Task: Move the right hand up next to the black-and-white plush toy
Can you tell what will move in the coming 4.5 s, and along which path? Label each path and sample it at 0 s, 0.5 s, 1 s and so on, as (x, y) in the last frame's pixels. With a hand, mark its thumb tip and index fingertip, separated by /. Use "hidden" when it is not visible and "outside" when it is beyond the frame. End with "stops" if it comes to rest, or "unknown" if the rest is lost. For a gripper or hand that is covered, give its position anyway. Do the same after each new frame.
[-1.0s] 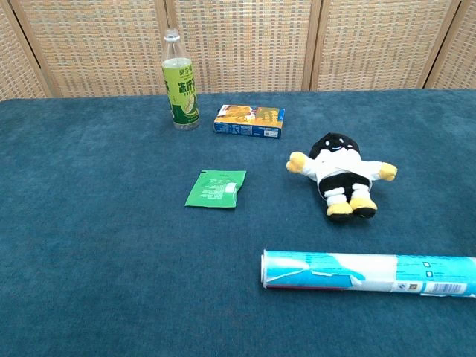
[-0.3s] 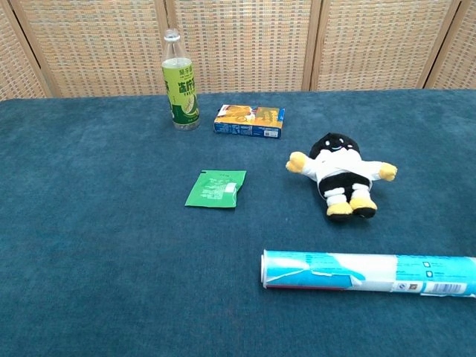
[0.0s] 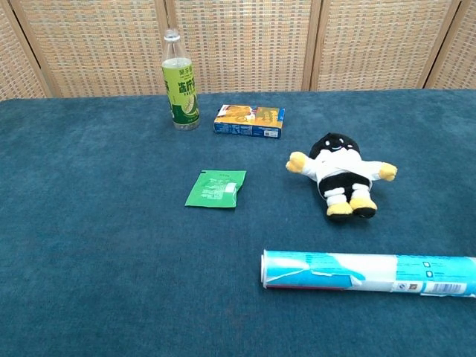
right robot hand: outside (475, 178)/(464, 111) (454, 184)/(437, 124) (419, 188)/(400, 140) (402, 187)/(388, 149) (391, 183)/(381, 151) (386, 177)/(381, 151) (385, 173)/(385, 158) (383, 172)/(385, 160) (380, 172)/(382, 162)

